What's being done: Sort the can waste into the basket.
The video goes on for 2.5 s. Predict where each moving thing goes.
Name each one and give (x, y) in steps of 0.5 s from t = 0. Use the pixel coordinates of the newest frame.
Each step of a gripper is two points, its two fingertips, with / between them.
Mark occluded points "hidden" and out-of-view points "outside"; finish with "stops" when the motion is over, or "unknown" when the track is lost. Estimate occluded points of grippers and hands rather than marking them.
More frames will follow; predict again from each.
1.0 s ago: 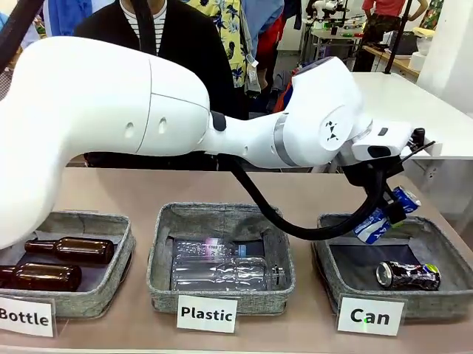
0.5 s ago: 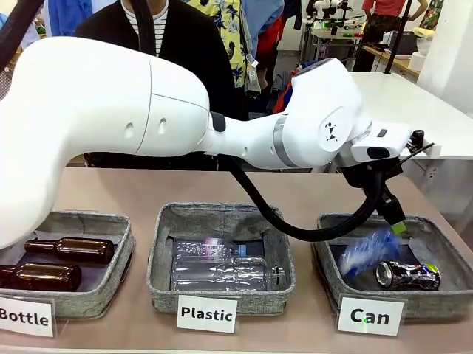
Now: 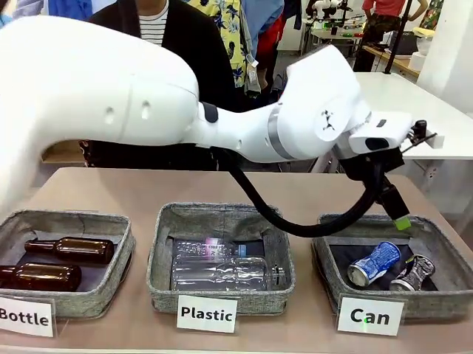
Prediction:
robot's left gripper: (402, 227)/(384, 203) (339, 172)/(327, 152) (209, 115)/(204, 111) (99, 143)/(104, 151) (106, 140)/(111, 147) (105, 141)/(109, 148)
robot's right gripper: outside (422, 167)/(415, 154) (327, 154)/(321, 138) (313, 155)/(313, 129) stops

